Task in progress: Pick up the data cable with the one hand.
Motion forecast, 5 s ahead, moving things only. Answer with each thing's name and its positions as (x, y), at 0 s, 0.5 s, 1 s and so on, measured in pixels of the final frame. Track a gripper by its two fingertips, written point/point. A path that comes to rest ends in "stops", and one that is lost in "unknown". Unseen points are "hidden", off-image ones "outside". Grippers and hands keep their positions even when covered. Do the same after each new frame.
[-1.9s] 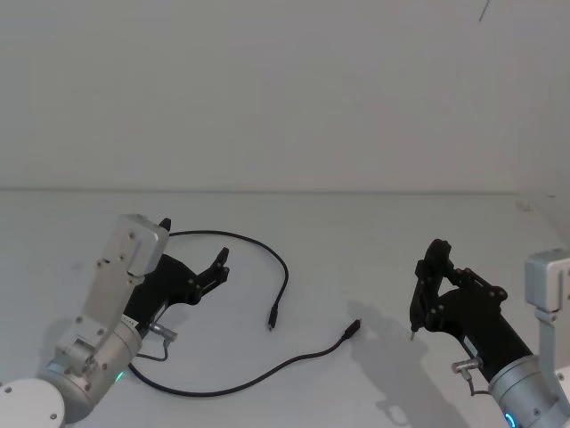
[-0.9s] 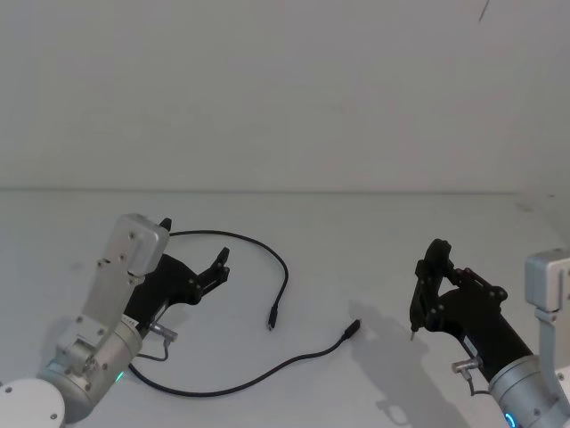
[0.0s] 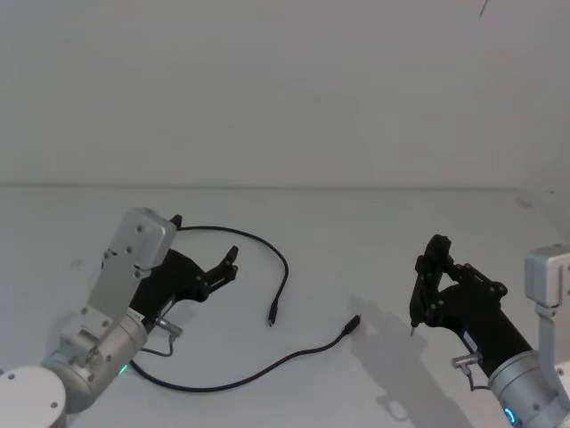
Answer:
black data cable: (209, 313) (209, 313) (209, 313) (209, 313) (209, 313) (209, 313) (209, 313) (212, 314) (216, 314) (221, 313) (226, 310)
black voltage tester pen: (427, 285) (427, 285) (427, 285) (427, 285) (427, 285) (427, 285) (427, 285) (427, 285) (431, 270) (436, 244) (443, 221)
robot's left gripper: (181, 219)/(235, 251) (215, 233)/(263, 272) (255, 261)/(293, 308) (287, 313)/(313, 366) (287, 353)/(308, 405) (289, 351)/(311, 400) (295, 355)/(310, 387) (298, 364)/(303, 374) (299, 366)/(300, 369) (309, 363)/(310, 367) (312, 357)/(313, 361)
robot's right gripper: (423, 261)/(440, 256) (423, 261)/(440, 256) (423, 261)/(440, 256) (423, 261)/(440, 256) (423, 261)/(440, 256) (423, 261)/(440, 256) (423, 261)/(440, 256) (423, 261)/(440, 256) (424, 259)/(441, 254) (433, 219)/(451, 215) (443, 187)/(460, 185)

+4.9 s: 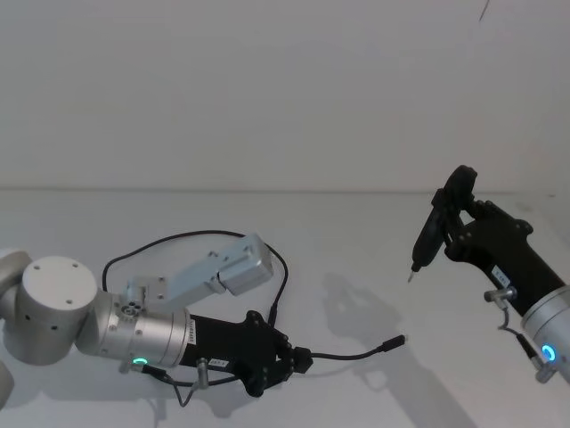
black voltage tester pen: (442, 218) (449, 232) (446, 251) (443, 262) (440, 266) (437, 268) (437, 269) (439, 271) (439, 271) (436, 273) (434, 270)
robot's right gripper: (442, 190)/(459, 187) (445, 202)/(462, 198) (441, 229)/(456, 224) (437, 237)/(453, 231) (435, 241)/(450, 236) (431, 241)/(446, 236) (429, 242)/(444, 236) (432, 241)/(447, 236) (432, 242)/(447, 237) (429, 244)/(444, 238) (427, 241)/(442, 236)

